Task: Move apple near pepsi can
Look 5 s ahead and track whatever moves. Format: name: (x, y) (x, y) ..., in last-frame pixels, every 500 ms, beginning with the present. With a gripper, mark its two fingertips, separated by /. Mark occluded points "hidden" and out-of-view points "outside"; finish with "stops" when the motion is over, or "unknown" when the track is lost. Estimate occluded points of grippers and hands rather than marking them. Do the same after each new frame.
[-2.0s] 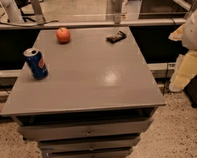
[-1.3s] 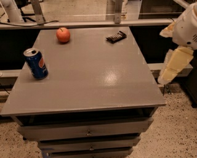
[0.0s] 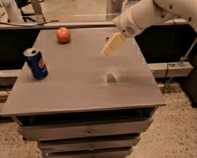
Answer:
robot gripper: (103, 54)/(113, 21) (102, 52)/(114, 19) (101, 52)/(113, 19) (91, 52)/(104, 23) (79, 50)/(93, 26) (72, 47)/(87, 25) (65, 44)/(82, 24) (61, 44)/(78, 25) (58, 44)/(75, 27) (59, 40)/(71, 28) (59, 39)/(68, 29)

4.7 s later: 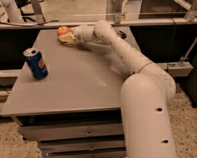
red apple: (64, 34) (63, 34) (64, 34) (66, 33) (68, 35) (68, 39) (67, 43) (62, 53) (57, 61) (54, 67) (53, 68)
robot gripper: (60, 38)/(69, 29) (59, 39)/(68, 30) (61, 39)/(70, 29) (63, 38)/(72, 29) (65, 42)/(74, 30) (66, 46)/(74, 33) (64, 49)/(73, 36) (60, 60)/(67, 46) (56, 68)/(63, 54) (53, 74)/(60, 58) (52, 76)/(58, 60)

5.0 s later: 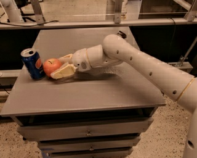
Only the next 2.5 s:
robot gripper: (52, 76)/(58, 60) (52, 76)/(58, 60) (53, 80)/(58, 59) (56, 81)/(62, 56) (59, 81)/(66, 52) (69, 72)/(77, 41)

